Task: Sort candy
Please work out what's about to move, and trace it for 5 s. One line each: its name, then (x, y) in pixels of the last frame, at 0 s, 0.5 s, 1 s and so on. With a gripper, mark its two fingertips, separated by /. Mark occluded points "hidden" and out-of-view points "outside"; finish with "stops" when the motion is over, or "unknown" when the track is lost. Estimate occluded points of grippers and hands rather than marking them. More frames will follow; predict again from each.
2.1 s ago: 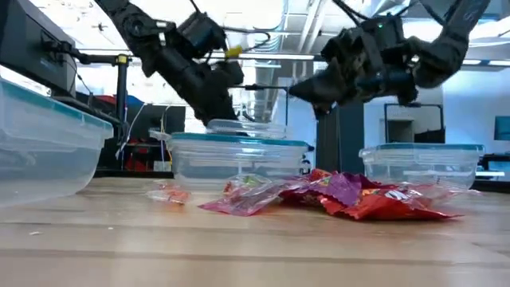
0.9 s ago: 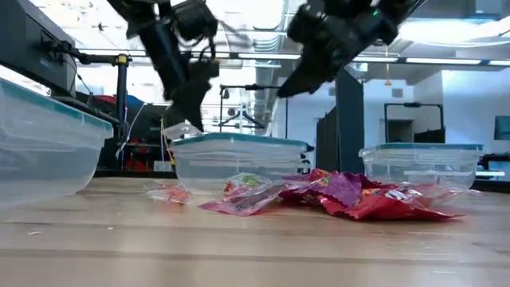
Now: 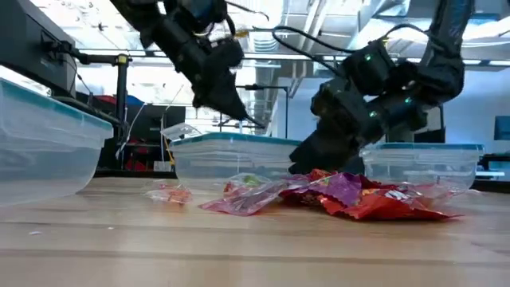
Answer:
clear plastic container: (238, 163) (234, 163) (230, 163) (227, 162) (229, 162) (227, 162) (225, 163) (204, 163) (204, 163) (220, 163) (215, 163)
clear lid with teal rim: (238, 140) (233, 140) (229, 140) (226, 137) (229, 137) (227, 137) (225, 136) (204, 139) (204, 139) (220, 140) (215, 139)
left gripper: (246, 118)/(241, 120) (265, 139)/(260, 139) (266, 138)/(260, 138) (251, 134)/(245, 134) (265, 133)/(260, 134) (231, 134)/(226, 134) (198, 135)/(192, 135) (227, 110)/(222, 112) (198, 136)/(193, 136) (198, 134)/(193, 134) (222, 119)/(217, 121)
right gripper: (288, 157)/(288, 170) (279, 150)/(281, 164) (277, 149)/(278, 162) (281, 117)/(283, 125) (277, 76)/(266, 91) (267, 104)/(264, 113) (257, 132)/(261, 136) (261, 84)/(264, 88) (253, 139)/(257, 142) (259, 106)/(262, 113) (278, 113)/(278, 128)

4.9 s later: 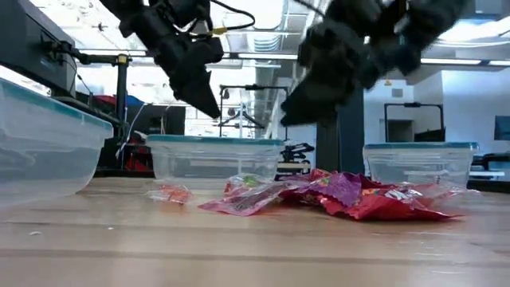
clear plastic container: (215, 163) (217, 163) (215, 160) (212, 159) (205, 163) (197, 163) (197, 163) (205, 163) (220, 163) (234, 163) (237, 163)
clear lid with teal rim: (215, 140) (217, 139) (215, 136) (212, 134) (205, 137) (197, 137) (197, 137) (210, 128) (231, 112) (252, 96) (273, 119)
left gripper: (220, 116)/(215, 119) (232, 130)/(227, 131) (239, 135)/(233, 135) (237, 132)/(232, 132) (235, 122)/(230, 123) (219, 92)/(215, 95) (206, 80)/(202, 83) (205, 78)/(201, 80) (206, 75)/(202, 77) (206, 73)/(202, 74) (205, 101)/(200, 102)
right gripper: (280, 107)/(280, 123) (267, 140)/(270, 151) (257, 152)/(261, 160) (255, 123)/(254, 133) (258, 98)/(258, 107) (245, 110)/(248, 118) (235, 123)/(236, 137) (244, 109)/(246, 123) (260, 79)/(262, 88) (276, 50)/(279, 54) (288, 50)/(292, 54)

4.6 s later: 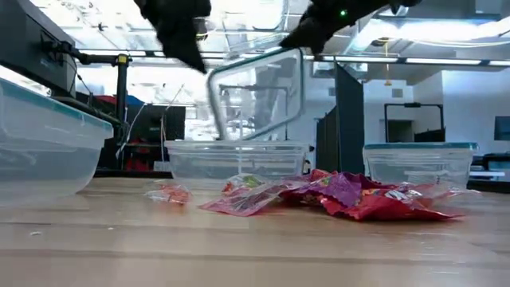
clear plastic container: (237, 163) (237, 163) (237, 163) (234, 152) (227, 124) (219, 95) (213, 73) (231, 75) (267, 117) (281, 146) (280, 153)
clear lid with teal rim: (257, 93) (277, 125) (297, 156) (309, 175) (308, 175) (305, 175) (286, 178) (269, 181) stops
left gripper: (206, 73)/(202, 73) (205, 108)/(199, 109) (203, 144)/(196, 144) (201, 149)/(194, 149) (198, 115)/(194, 116) (196, 88)/(192, 90) (194, 73)/(190, 75) (215, 85)/(211, 88) (244, 126)/(239, 128) (246, 129)/(241, 131) (233, 99)/(229, 100)
right gripper: (279, 44)/(282, 47) (291, 52)/(294, 55) (302, 60)/(306, 64) (307, 82)/(310, 85) (300, 120)/(303, 122) (293, 154)/(297, 156) (279, 163)/(283, 165) (302, 90)/(306, 92) (337, 58)/(341, 61) (349, 85)/(353, 88) (355, 120)/(359, 122)

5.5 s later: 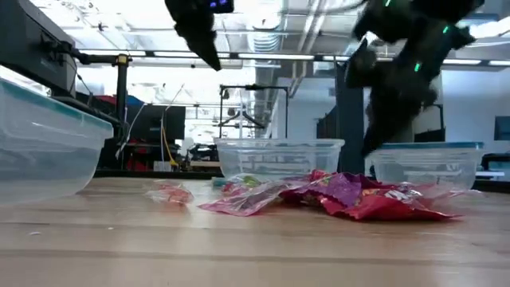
clear plastic container: (279, 160) (253, 160) (230, 160) (226, 160) (225, 160) (220, 160) (205, 160) (175, 160) (148, 159) stops
clear lid with teal rim: (269, 181) (246, 180) (226, 179) (222, 179) (222, 179) (220, 179) (206, 179) (177, 179) (151, 179) stops
clear container with teal lid: (426, 166) (426, 166) (426, 166) (426, 166) (426, 166) (426, 166) (426, 166) (426, 166) (426, 166) (426, 166) (382, 163)
left gripper: (221, 69)/(217, 70) (209, 65)/(205, 67) (200, 62)/(196, 64) (221, 69)/(217, 71) (286, 104)/(281, 106) (295, 151)/(289, 152) (286, 179)/(281, 179) (252, 178)/(247, 178) (220, 180)/(214, 180) (253, 93)/(249, 95) (224, 105)/(220, 107)
right gripper: (360, 154)/(364, 156) (316, 160)/(320, 163) (282, 163)/(286, 166) (312, 126)/(316, 129) (345, 41)/(348, 44) (348, 39)/(351, 43) (351, 40)/(355, 43) (355, 43)/(359, 46) (359, 49)/(363, 52) (381, 126)/(386, 128) (371, 144)/(379, 145)

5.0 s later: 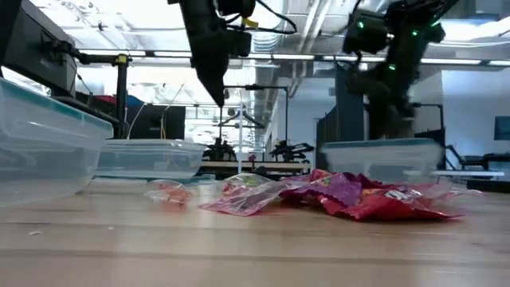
clear container with teal lid: (382, 163) (344, 161) (330, 160) (332, 161) (327, 161) (311, 162) (304, 163) (302, 163) (298, 162) (292, 162) (290, 162)
left gripper: (224, 105)/(220, 107) (284, 98)/(280, 101) (307, 103)/(303, 105) (306, 115)/(302, 117) (305, 123)/(301, 126) (303, 126)/(298, 129) (303, 132)/(298, 135) (306, 140)/(300, 141) (306, 143)/(300, 144) (304, 142)/(298, 142) (297, 141)/(292, 142)
right gripper: (371, 144)/(379, 145) (358, 139)/(364, 140) (356, 134)/(361, 136) (361, 131)/(366, 134) (360, 130)/(364, 135) (350, 134)/(353, 142) (338, 143)/(342, 151) (326, 155)/(331, 163) (328, 160)/(331, 169) (337, 154)/(337, 166) (326, 139)/(325, 152)

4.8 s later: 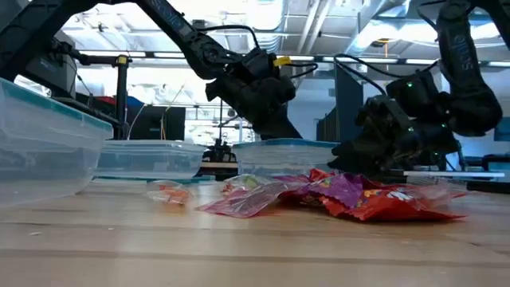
clear container with teal lid: (289, 162) (290, 162) (283, 162) (273, 162) (274, 162) (278, 163) (293, 162) (300, 161) stops
left gripper: (303, 141)/(297, 142) (289, 142)/(284, 142) (296, 137)/(292, 139) (267, 134)/(263, 136) (268, 131)/(264, 133) (277, 128)/(273, 131) (298, 136)/(293, 138) (309, 141)/(303, 142) (307, 139)/(302, 140) (303, 135)/(298, 137) (290, 130)/(286, 132)
right gripper: (331, 151)/(328, 164) (319, 122)/(322, 134) (322, 86)/(316, 99) (304, 124)/(305, 129) (318, 126)/(321, 130) (342, 112)/(345, 119) (344, 142)/(345, 152) (344, 152)/(340, 167) (339, 127)/(330, 148) (333, 103)/(328, 124) (331, 95)/(330, 110)

